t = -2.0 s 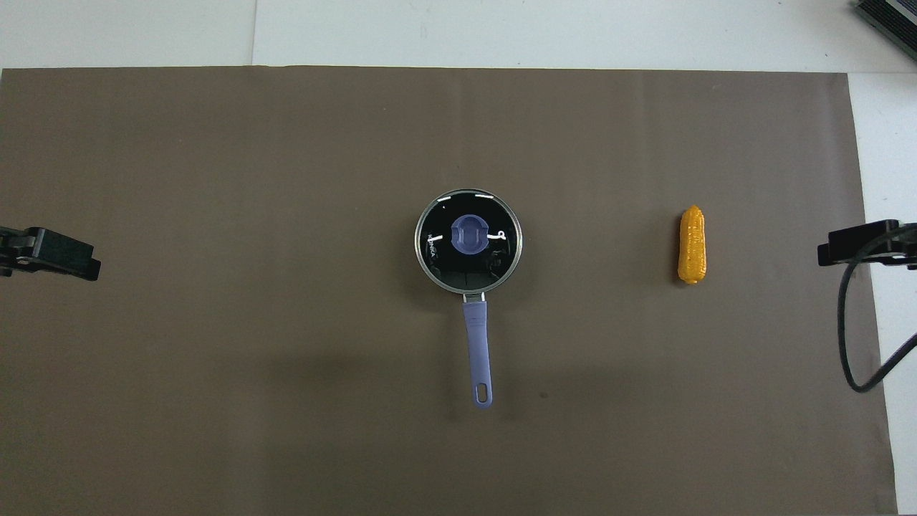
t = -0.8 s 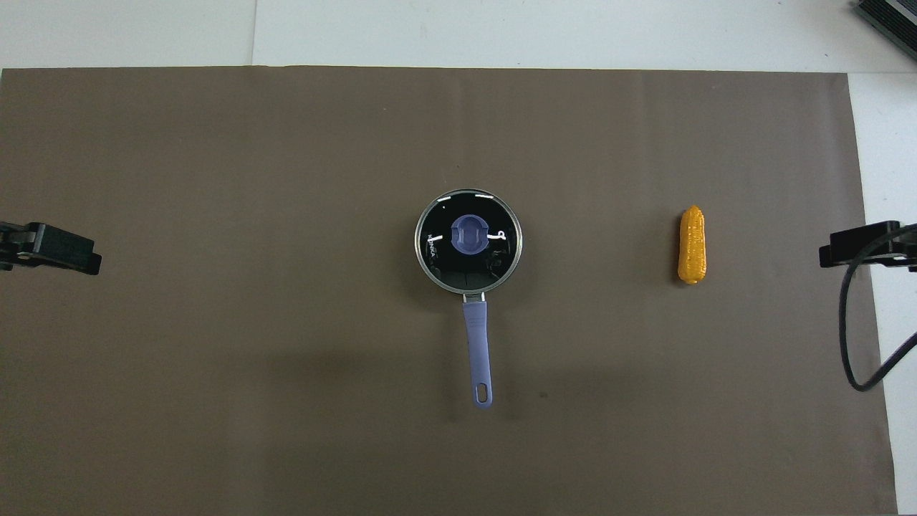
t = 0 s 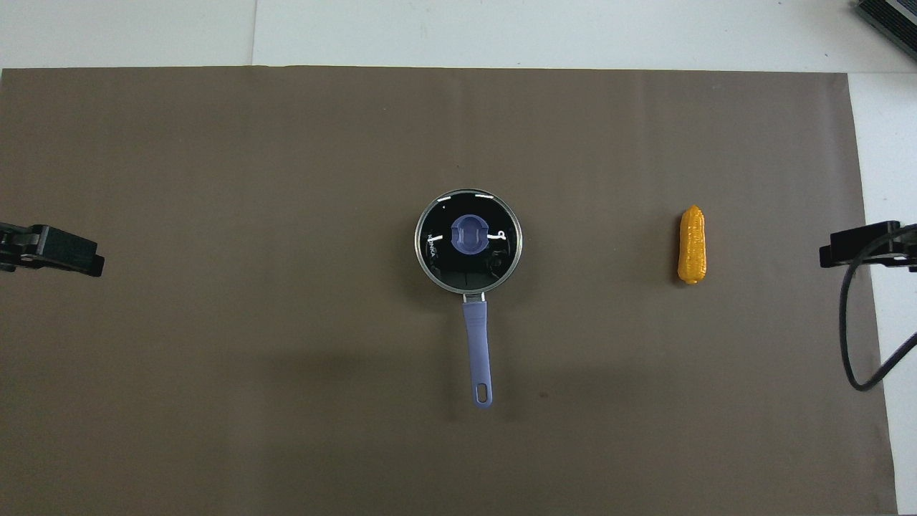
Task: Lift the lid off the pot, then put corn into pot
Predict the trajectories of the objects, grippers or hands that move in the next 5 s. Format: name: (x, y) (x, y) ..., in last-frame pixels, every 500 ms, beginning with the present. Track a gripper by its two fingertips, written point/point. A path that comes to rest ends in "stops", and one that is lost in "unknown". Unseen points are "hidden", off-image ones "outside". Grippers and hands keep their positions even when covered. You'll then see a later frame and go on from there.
robot's left gripper: (93, 266)/(11, 263) (151, 262)/(73, 250) (237, 252)/(162, 237) (307, 241)/(236, 228) (391, 243)/(326, 238) (443, 229)/(382, 230) (464, 210)/(404, 217) (483, 210)/(425, 222) (495, 229)/(440, 239) stops
robot's right gripper: (911, 261)/(827, 257) (909, 263)/(826, 259) (891, 260)/(814, 253) (813, 213)/(751, 208) (757, 208)/(704, 205) (711, 222)/(662, 223) (720, 231)/(671, 231) (717, 234)/(670, 234) (699, 237)/(680, 238) stops

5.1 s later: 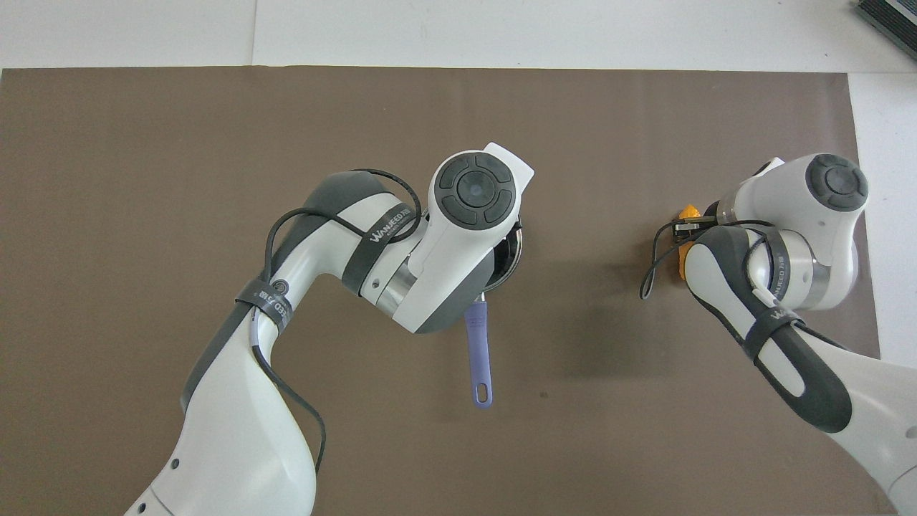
glass lid with blue knob: (468, 241) (468, 241) (467, 236) (451, 226) (377, 216) (305, 215) (225, 219) (156, 245) (135, 271) (143, 290) (159, 297)
yellow corn cob: (692, 245) (692, 245) (695, 240) (721, 222) (705, 219) (602, 224) (509, 231) (477, 237) (468, 243) (464, 249) (464, 254)
robot's left gripper: (488, 229)/(446, 237) (486, 229)/(450, 236) (487, 223)/(450, 230) (468, 207)/(427, 217) (393, 197)/(350, 206) (318, 200)/(275, 204) (241, 206)/(199, 209) (162, 236)/(120, 237) (133, 265)/(94, 263) (148, 282)/(112, 282) (161, 289)/(116, 288)
robot's right gripper: (698, 237)/(679, 238) (698, 237)/(679, 238) (699, 234)/(680, 235) (726, 214)/(704, 214) (713, 211)/(688, 210) (609, 216)/(585, 212) (525, 190)/(502, 186) (486, 209)/(464, 206) (485, 210)/(464, 207) (479, 226)/(458, 225) (482, 237)/(462, 235)

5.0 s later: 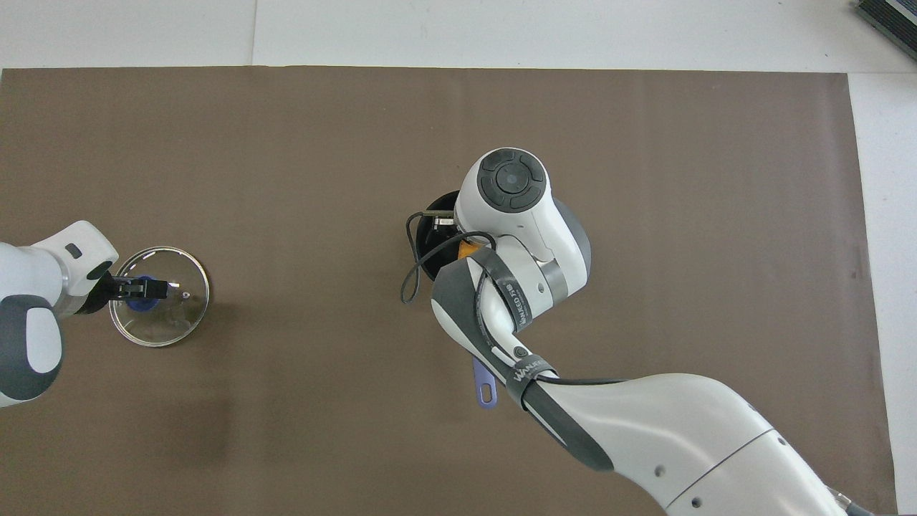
robot's left gripper: (161, 289)/(116, 288) (153, 277)/(97, 277) (151, 255)/(92, 250) (197, 241)/(137, 234) (166, 234)/(99, 226) (124, 235)/(48, 231) (105, 239)/(25, 235) (105, 242)/(25, 238) (89, 257)/(6, 251) stops
robot's right gripper: (482, 237)/(462, 235) (488, 237)/(451, 233) (528, 202)/(472, 192) (642, 189)/(575, 178) (761, 210)/(682, 207) (803, 244)/(723, 239) (858, 241)/(773, 238) (875, 273)/(787, 269) (854, 276)/(767, 273) (879, 271)/(792, 264) (900, 265)/(814, 255)

